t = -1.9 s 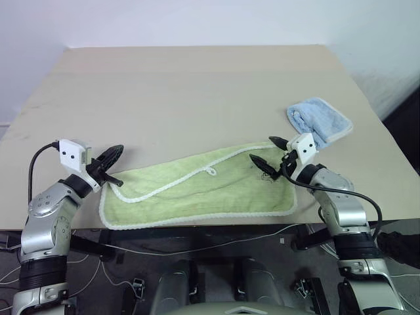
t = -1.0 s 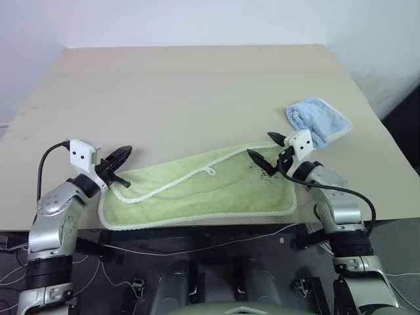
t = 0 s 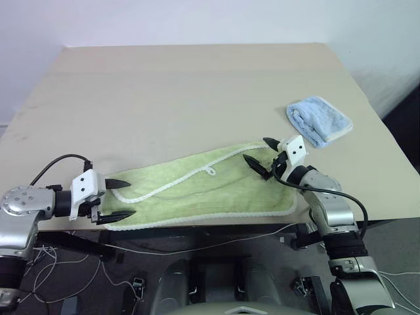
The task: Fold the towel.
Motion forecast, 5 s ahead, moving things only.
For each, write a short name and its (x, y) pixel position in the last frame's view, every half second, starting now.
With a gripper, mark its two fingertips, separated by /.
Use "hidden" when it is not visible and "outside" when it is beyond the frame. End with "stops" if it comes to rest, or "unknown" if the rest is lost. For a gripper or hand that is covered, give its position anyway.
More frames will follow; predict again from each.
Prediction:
green towel with white trim: (202, 188) (202, 188) (202, 187) (202, 187) (202, 188) (202, 188) (202, 187) (201, 184) (198, 171) (194, 158) (193, 151)
left gripper: (131, 184)/(136, 212) (133, 177)/(136, 205) (128, 170)/(133, 196) (127, 172)/(131, 188) (126, 174)/(129, 181) (125, 178)/(128, 180) (124, 179)/(127, 182) (122, 178)/(126, 180) (111, 173)/(115, 176) (100, 169)/(104, 171) (96, 170)/(99, 173)
right gripper: (243, 154)/(263, 138) (244, 156)/(264, 140) (245, 155)/(265, 140) (251, 155)/(271, 136) (257, 154)/(276, 132) (264, 151)/(278, 128) (269, 146)/(275, 129) (276, 142)/(276, 140) (282, 145)/(282, 142) (288, 148)/(288, 144) (291, 155)/(291, 150)

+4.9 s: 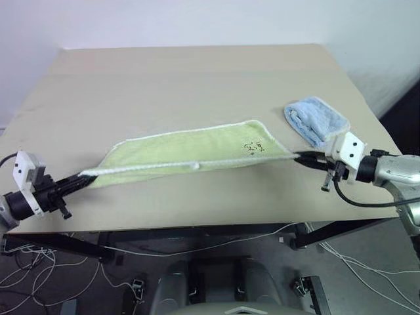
green towel with white trim: (194, 151) (191, 152) (189, 154) (190, 154) (190, 154) (191, 154) (191, 153) (193, 152) (202, 150) (203, 150) (196, 153)
left gripper: (95, 173)/(98, 175) (100, 162)/(103, 164) (104, 154)/(109, 157) (93, 156)/(115, 168) (65, 144)/(93, 154) (95, 150)/(118, 164) (124, 155)/(144, 174) (149, 159)/(165, 183) (150, 160)/(166, 183) (152, 163)/(168, 185) (154, 168)/(172, 190)
right gripper: (294, 158)/(294, 154) (281, 142)/(281, 138) (271, 130)/(272, 124) (274, 130)/(291, 104) (281, 136)/(305, 126) (277, 139)/(293, 134) (273, 142)/(282, 142) (271, 144)/(273, 148) (269, 129)/(271, 131) (251, 134)/(253, 133) (216, 160)/(222, 153)

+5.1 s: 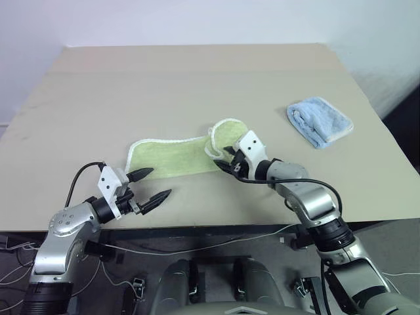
green towel with white trim: (196, 153) (196, 153) (196, 154) (197, 153) (198, 153) (193, 152) (169, 145) (173, 143) (183, 147) (184, 148) (182, 151)
left gripper: (154, 169)/(172, 190) (146, 175)/(168, 186) (145, 190)/(169, 192) (139, 176)/(152, 172) (133, 162)/(135, 152) (124, 158)/(126, 153) (103, 127)/(104, 125) (169, 124)/(172, 122) (208, 136)/(216, 138) (166, 125)/(180, 126) (165, 149)/(170, 148)
right gripper: (213, 160)/(223, 148) (233, 129)/(238, 123) (220, 145)/(222, 143) (224, 132)/(226, 130) (228, 118)/(230, 117) (229, 119)/(231, 118) (232, 119)/(233, 118) (239, 119)/(240, 117) (246, 119)/(247, 118) (227, 116)/(229, 115) (200, 147)/(202, 146)

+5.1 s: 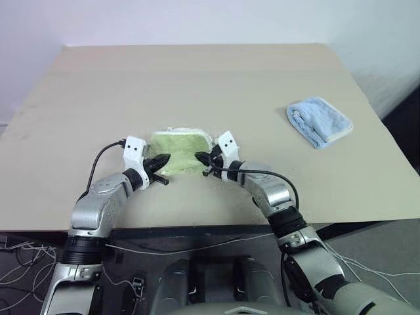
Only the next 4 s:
green towel with white trim: (182, 152) (182, 150) (182, 150) (188, 150) (190, 150) (180, 140) (60, 116) (48, 144) (49, 144)
left gripper: (168, 156)/(171, 155) (163, 149)/(166, 147) (155, 153)/(158, 148) (167, 167)/(175, 153) (173, 166)/(175, 163) (160, 142)/(162, 139) (48, 117)/(49, 114) (45, 168)/(46, 163) (51, 167)/(54, 154)
right gripper: (195, 155)/(196, 154) (197, 148)/(198, 147) (218, 131)/(219, 129) (220, 131)/(222, 129) (221, 131)/(222, 129) (221, 131)/(222, 129) (222, 131)/(224, 130) (220, 134)/(222, 133) (214, 134)/(215, 133)

